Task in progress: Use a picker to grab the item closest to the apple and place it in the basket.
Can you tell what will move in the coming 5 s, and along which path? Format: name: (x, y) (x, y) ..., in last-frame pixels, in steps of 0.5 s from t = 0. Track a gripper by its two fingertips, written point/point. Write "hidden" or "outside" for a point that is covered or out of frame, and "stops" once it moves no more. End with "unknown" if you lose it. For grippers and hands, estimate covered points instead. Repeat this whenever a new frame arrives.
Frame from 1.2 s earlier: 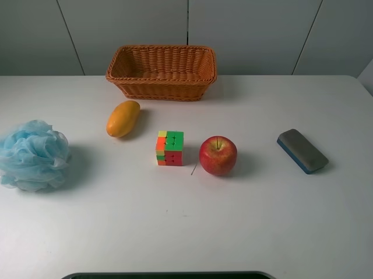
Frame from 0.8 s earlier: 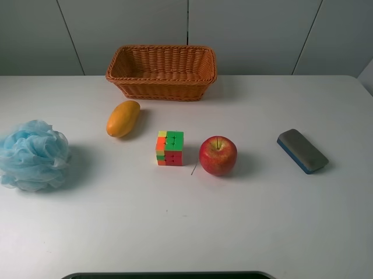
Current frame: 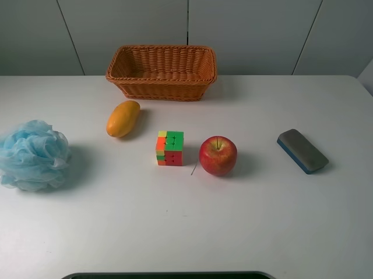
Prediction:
multicolored puzzle cube: (170, 148) (170, 148) (170, 148) (170, 148) (170, 148) (170, 148) (170, 148) (170, 148) (169, 146) (169, 142) (161, 94)
black robot gripper: outside outside (0, 61)/(9, 65) (59, 78)/(105, 83) (130, 114)/(170, 119) (143, 135)/(182, 136) (147, 146)/(185, 146) (150, 155)/(187, 155) (153, 155)/(187, 155) (155, 151)/(185, 151) (147, 104)/(180, 102)

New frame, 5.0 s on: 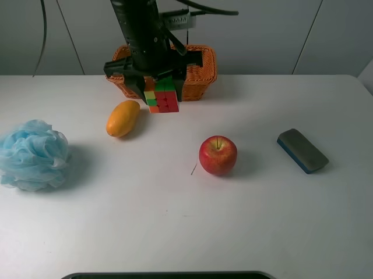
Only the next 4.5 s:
multicolored puzzle cube: (161, 94) (141, 43) (152, 55) (159, 60) (165, 65) (171, 69) stops
black robot gripper: (147, 104)/(180, 102) (127, 51)/(159, 48) (141, 59)/(166, 57) (141, 58)/(168, 57) (141, 58)/(169, 57) (128, 56)/(160, 56) (65, 46)/(105, 52) (15, 39)/(62, 49) outside outside

